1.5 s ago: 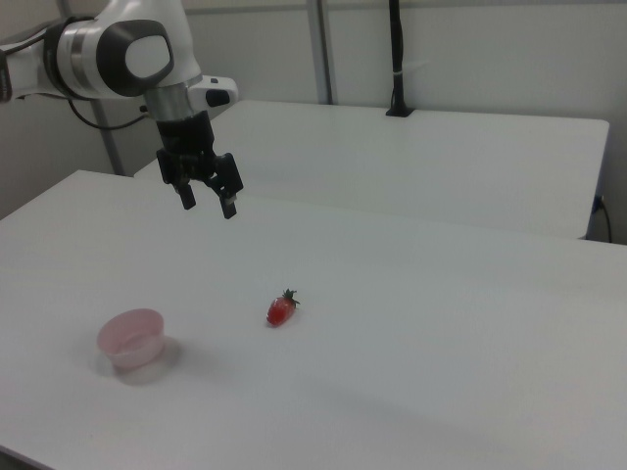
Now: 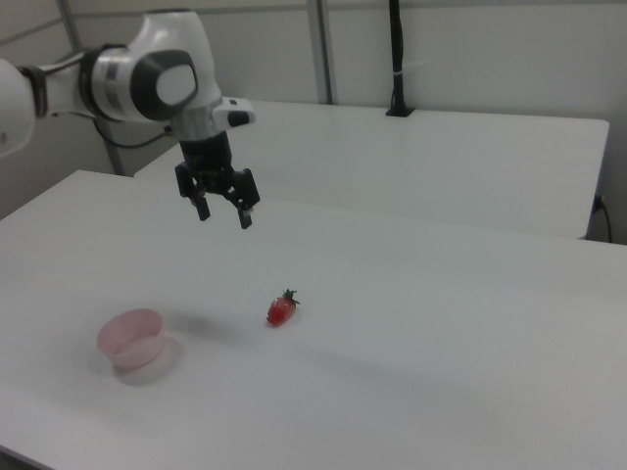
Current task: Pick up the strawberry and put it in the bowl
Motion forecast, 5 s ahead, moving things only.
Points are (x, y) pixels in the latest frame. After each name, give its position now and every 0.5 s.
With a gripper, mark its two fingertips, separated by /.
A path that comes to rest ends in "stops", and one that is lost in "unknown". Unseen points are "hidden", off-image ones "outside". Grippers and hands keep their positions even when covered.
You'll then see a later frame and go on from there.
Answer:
red strawberry: (282, 309) (282, 309) (281, 310) (272, 312) (263, 315) (257, 310) (253, 302) (217, 314) (178, 328) (138, 342) (136, 342)
gripper: (246, 226)/(208, 219) (263, 256)/(228, 247) (287, 307)/(254, 297) (297, 316)/(273, 309) (280, 318)/(247, 311) (273, 324)/(248, 318) (267, 321)/(257, 318) (187, 282)/(176, 281) (140, 304)/(127, 304) (149, 302)/(108, 302) (173, 231)/(132, 227)

